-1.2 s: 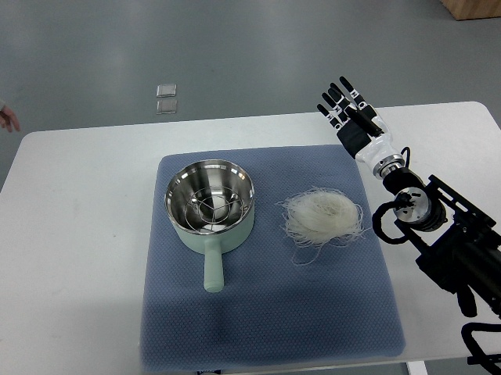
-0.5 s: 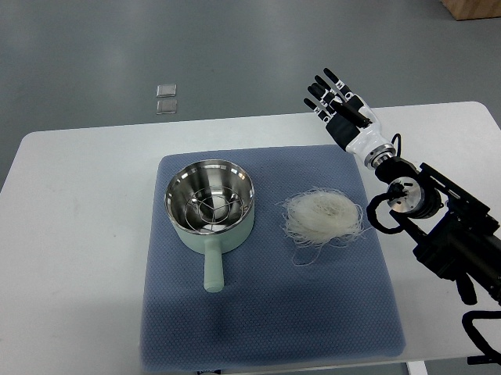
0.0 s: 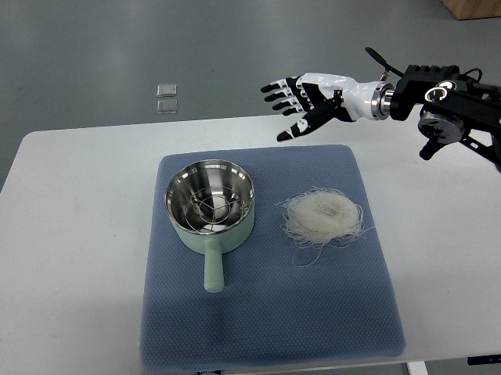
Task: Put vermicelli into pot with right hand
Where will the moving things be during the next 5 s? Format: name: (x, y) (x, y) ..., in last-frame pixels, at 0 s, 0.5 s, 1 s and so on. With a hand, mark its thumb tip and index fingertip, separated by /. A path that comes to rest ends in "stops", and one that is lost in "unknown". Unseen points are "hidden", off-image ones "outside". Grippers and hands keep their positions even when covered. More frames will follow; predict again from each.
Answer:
white vermicelli bundle: (323, 217) (323, 217) (323, 217) (330, 180) (338, 143) (346, 106) (294, 131) (242, 157) (191, 182) (198, 196) (201, 202)
right robot hand: (278, 139)/(261, 90) (343, 178)/(304, 135) (338, 213)/(302, 170) (342, 181)/(315, 137) (347, 149)/(328, 103) (351, 117)/(340, 69) (298, 140)/(285, 95) (245, 164)/(229, 122) (192, 188)/(173, 149) (217, 174)/(183, 129) (255, 114)/(237, 65)

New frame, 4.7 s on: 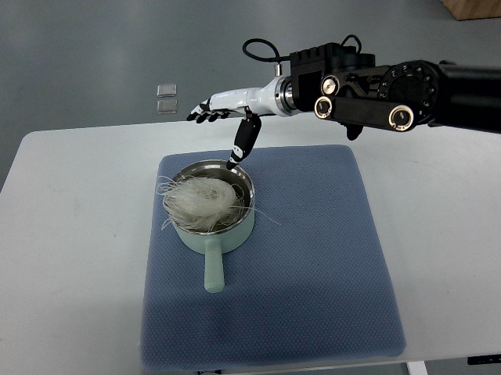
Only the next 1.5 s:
right robot hand: (229, 167)/(188, 119) (273, 78)/(271, 29) (314, 70)/(313, 30) (353, 83)/(345, 53)

